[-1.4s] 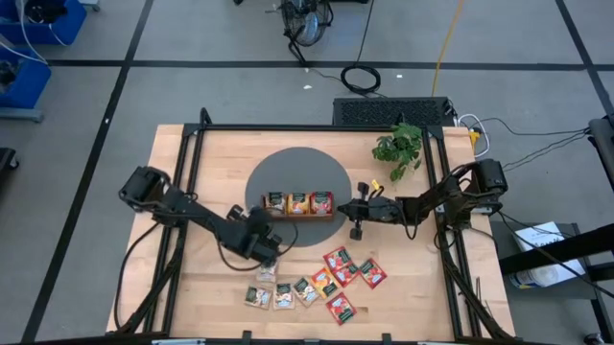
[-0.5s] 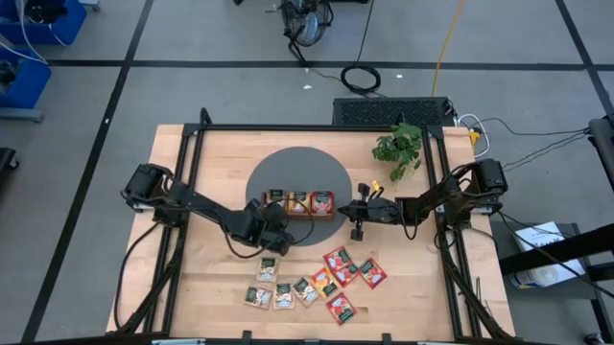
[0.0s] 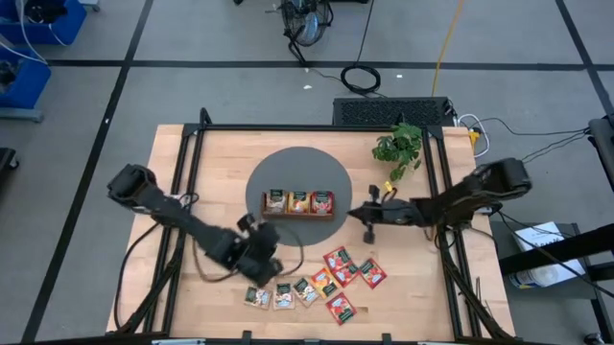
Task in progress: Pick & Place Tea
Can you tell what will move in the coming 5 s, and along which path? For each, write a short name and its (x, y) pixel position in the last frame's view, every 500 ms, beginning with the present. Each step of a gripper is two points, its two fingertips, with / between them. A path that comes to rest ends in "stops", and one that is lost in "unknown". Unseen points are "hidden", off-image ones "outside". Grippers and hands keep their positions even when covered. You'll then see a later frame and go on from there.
white tea packet: hidden hidden hidden (268, 269) (268, 269) (270, 269) (274, 269) (276, 268) (279, 267) stops
robot's left gripper: (277, 237)/(278, 238) (271, 284)/(271, 286) (263, 273)/(264, 274) (255, 281)/(256, 283) (244, 274)/(245, 275) (250, 265)/(251, 265) (263, 261)/(263, 262) (264, 272)/(265, 272) (265, 271)/(265, 271) (267, 271)/(267, 271) (271, 271)/(271, 271)
robot's right gripper: (345, 212)/(345, 212) (348, 255)/(348, 255) (301, 263)/(301, 263) (303, 281)/(303, 281) (300, 275)/(300, 275) (299, 271)/(299, 271) (299, 264)/(299, 264) (296, 266)/(295, 263) (291, 266)/(290, 262) (297, 275)/(294, 270) (295, 273)/(294, 269)

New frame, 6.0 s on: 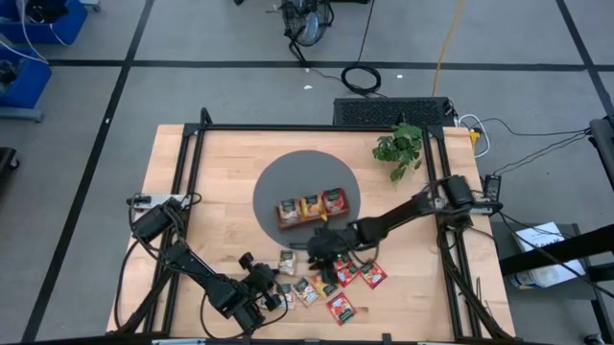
robot's left gripper: (273, 270)/(274, 271) (275, 271)/(275, 271) (279, 270)/(280, 271) (281, 269)/(281, 270) (282, 270)/(282, 270) (282, 270)/(282, 270) (284, 271)/(284, 271) stops
robot's right gripper: (306, 268)/(306, 263) (302, 265)/(302, 259) (302, 255)/(304, 250) (306, 254)/(307, 250) (313, 258)/(315, 255) (316, 249)/(318, 244) (308, 258)/(309, 254) (306, 259)/(307, 254) (304, 263)/(305, 258) stops

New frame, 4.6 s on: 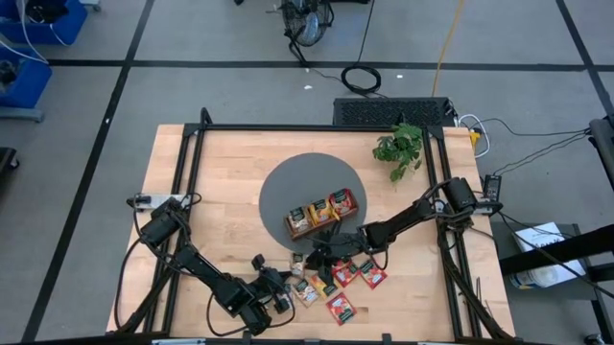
white tea packet: (297, 264) (299, 264) (299, 264) (300, 264) (300, 265) (297, 267) (301, 271) (304, 264) (310, 263) (318, 261) (319, 259)
robot's left gripper: (285, 271)/(286, 272) (289, 273)/(289, 274) (289, 274)/(290, 275) (291, 274)/(292, 276) (294, 273)/(294, 274) (293, 275)/(294, 277) (294, 285)/(295, 286) (293, 270)/(293, 271) (292, 264)/(295, 271) (301, 261)/(304, 275) (306, 254)/(310, 268)
robot's right gripper: (303, 267)/(303, 263) (302, 264)/(303, 259) (304, 261)/(305, 257) (305, 265)/(306, 259) (307, 268)/(307, 263) (305, 269)/(305, 268) (308, 268)/(308, 268) (312, 258)/(312, 258) (319, 260)/(319, 260) (328, 259)/(328, 259) (327, 255)/(327, 255)

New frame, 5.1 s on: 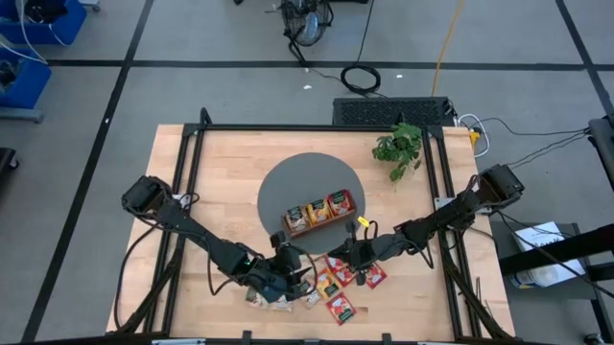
white tea packet: (319, 259) (318, 258) (317, 258) (304, 233) (301, 226) (299, 221) hidden hidden (294, 219) (294, 219) (286, 219)
robot's left gripper: (308, 253)/(312, 267) (312, 251)/(315, 262) (312, 257)/(312, 257) (300, 237)/(300, 237) (291, 218)/(291, 218) (290, 221)/(290, 221) (290, 212)/(292, 216) (290, 224)/(293, 231) (286, 252)/(286, 252) (291, 248)/(291, 248) (285, 242)/(285, 242)
robot's right gripper: (327, 254)/(327, 254) (326, 253)/(326, 253) (326, 253)/(326, 253) (336, 249)/(336, 237) (346, 247)/(346, 246) (348, 241)/(348, 241) (348, 240)/(348, 240) (348, 239)/(348, 239) (368, 205)/(368, 205) (364, 198)/(364, 198) (342, 206)/(342, 206)

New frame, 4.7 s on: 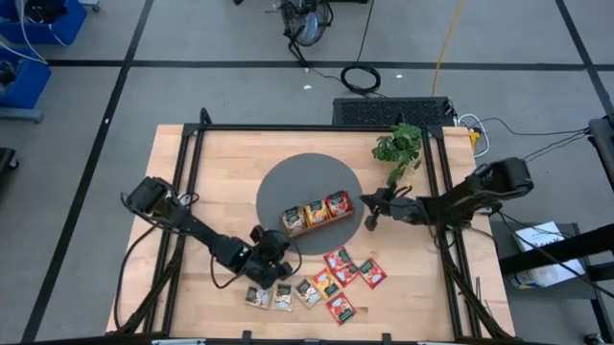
wooden tea box: (318, 215) (306, 216) (302, 216) (299, 216) (300, 215) (301, 214) (308, 210) stops
white tea packet: (294, 219) (281, 218) (278, 217) (275, 216) (276, 215) (278, 213) (284, 208) stops
robot's left gripper: (290, 244)/(290, 244) (280, 239)/(280, 240) (280, 237)/(280, 237) (273, 251)/(274, 252) (253, 231)/(253, 231) (264, 218)/(264, 218) (268, 210)/(268, 210) (276, 211)/(276, 211) (275, 211)/(275, 211) (271, 211)/(271, 211) (285, 244)/(285, 244)
robot's right gripper: (357, 196)/(357, 196) (339, 213)/(339, 213) (335, 219)/(335, 219) (336, 220)/(336, 220) (335, 217)/(335, 217) (336, 215)/(336, 215) (338, 218)/(338, 218) (347, 208)/(347, 208) (347, 211)/(347, 211) (347, 212)/(347, 212) (350, 217)/(350, 217)

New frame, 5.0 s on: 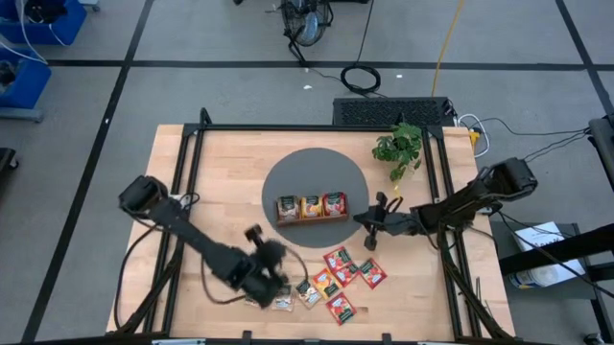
red tea packet: (338, 260) (338, 260) (338, 260) (338, 259) (340, 259) (346, 261) (348, 261) stops
robot's left gripper: (285, 244)/(285, 244) (311, 269)/(311, 270) (330, 262)/(330, 262) (328, 264)/(328, 265) (331, 262)/(331, 262) (332, 261)/(332, 261) (334, 259)/(334, 259) (336, 264)/(336, 265) stops
robot's right gripper: (350, 217)/(350, 217) (355, 249)/(355, 249) (358, 264)/(357, 258) (355, 261)/(356, 252) (355, 255)/(357, 249) (355, 256)/(357, 250) (353, 257)/(354, 250) (365, 285)/(364, 277) (361, 267)/(363, 262) stops

